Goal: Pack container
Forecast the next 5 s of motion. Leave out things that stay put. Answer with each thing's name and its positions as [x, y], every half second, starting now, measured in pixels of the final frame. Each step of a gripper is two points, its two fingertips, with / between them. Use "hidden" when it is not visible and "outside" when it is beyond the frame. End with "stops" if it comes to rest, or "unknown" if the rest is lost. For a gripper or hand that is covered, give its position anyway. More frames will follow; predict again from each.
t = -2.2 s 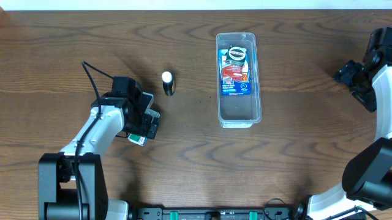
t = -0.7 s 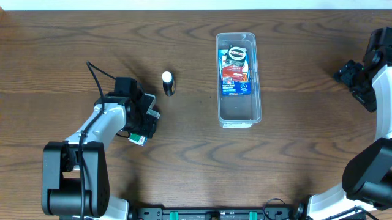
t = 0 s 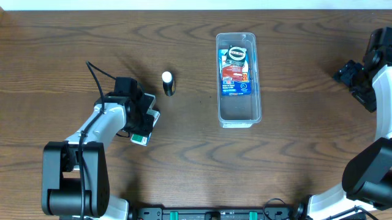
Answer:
white and green box: [145, 127] [145, 127] [143, 111] [193, 94] [222, 91] [235, 98] [238, 103] stops
robot's left gripper: [139, 126]/[150, 130] [139, 127]/[150, 130] [137, 110]/[149, 112] [184, 86]/[196, 93] [241, 75]/[252, 85] [233, 72]/[246, 75] [234, 75]/[247, 78] [202, 67]/[232, 71] [140, 81]/[171, 76] [138, 71]/[170, 69] [146, 72]/[175, 73]

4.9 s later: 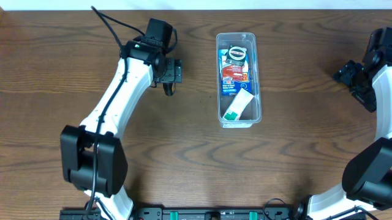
robot's left gripper: [145, 73]/[174, 74] [150, 76]/[178, 79] [153, 77]/[179, 82] [159, 78]/[174, 81] [162, 79]/[171, 80] [161, 81]/[169, 82] [182, 63]/[191, 66] [229, 82]/[237, 87] [241, 91]/[249, 96] [242, 94]/[249, 99] [241, 98]/[248, 102]

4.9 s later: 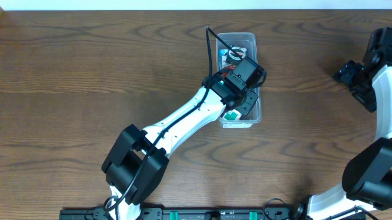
robot's left gripper: [241, 96]/[248, 101] [242, 102]/[249, 107] [238, 101]/[250, 108] [233, 97]/[255, 109] [211, 68]/[243, 84] [146, 102]/[185, 118] [129, 132]/[167, 145] [127, 137]/[165, 149] [119, 124]/[154, 129] [116, 120]/[150, 128] [107, 120]/[142, 125]

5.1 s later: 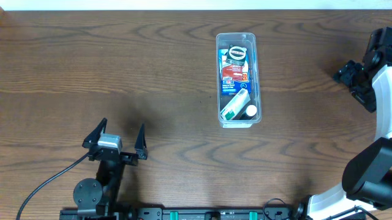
robot's right gripper: [342, 82]/[367, 104] [342, 82]/[367, 104] [342, 82]/[367, 104] [342, 82]/[367, 104] [342, 82]/[367, 104] [355, 64]/[383, 90] [356, 83]/[390, 107] [313, 103]/[347, 112] [303, 113]/[336, 117] [296, 117]/[330, 120] [286, 123]/[321, 121]

